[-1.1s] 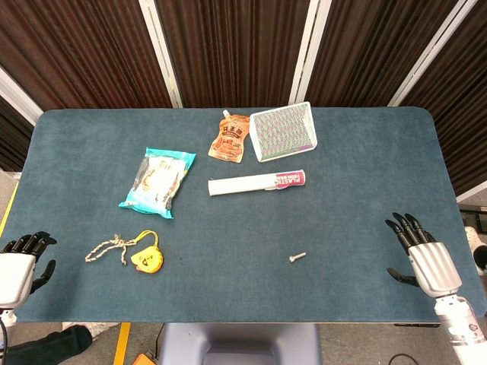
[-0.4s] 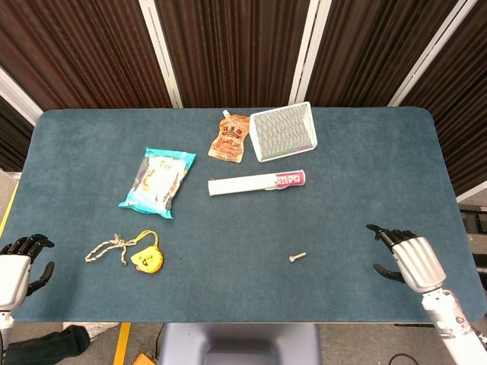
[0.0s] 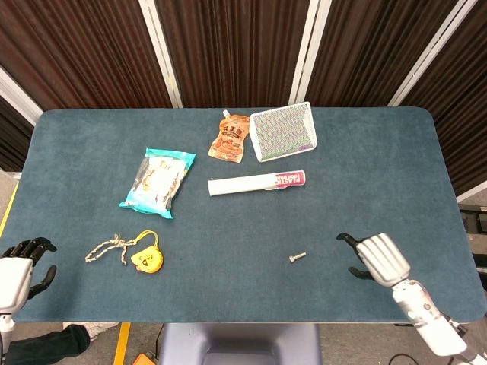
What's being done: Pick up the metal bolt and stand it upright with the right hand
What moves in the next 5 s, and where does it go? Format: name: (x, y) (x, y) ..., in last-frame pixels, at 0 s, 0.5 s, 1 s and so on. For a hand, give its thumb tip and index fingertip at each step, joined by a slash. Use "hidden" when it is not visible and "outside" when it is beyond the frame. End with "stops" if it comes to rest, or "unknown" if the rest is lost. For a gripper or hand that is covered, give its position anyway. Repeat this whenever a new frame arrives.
metal bolt: (298, 257) (298, 257) (298, 257) (298, 257) (297, 256) (296, 254) (298, 256) (300, 252) (306, 245) hidden hidden
right hand: (349, 268)/(337, 238) (317, 264)/(310, 248) (304, 263)/(299, 252) (303, 261)/(299, 252) (301, 257)/(297, 250) (300, 256)/(298, 250) (303, 257)/(301, 250) (305, 254)/(303, 247) (312, 247)/(308, 240) (314, 239)/(309, 233) (315, 238)/(310, 232)

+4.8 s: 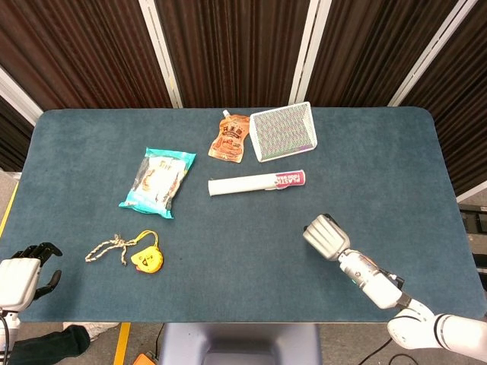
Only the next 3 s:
right hand: (314, 237)/(309, 232) (316, 238)/(311, 233) (314, 238)/(310, 233) (315, 241)/(303, 231) (321, 244)/(301, 218) (350, 248)/(330, 201) (378, 251)/(372, 200)

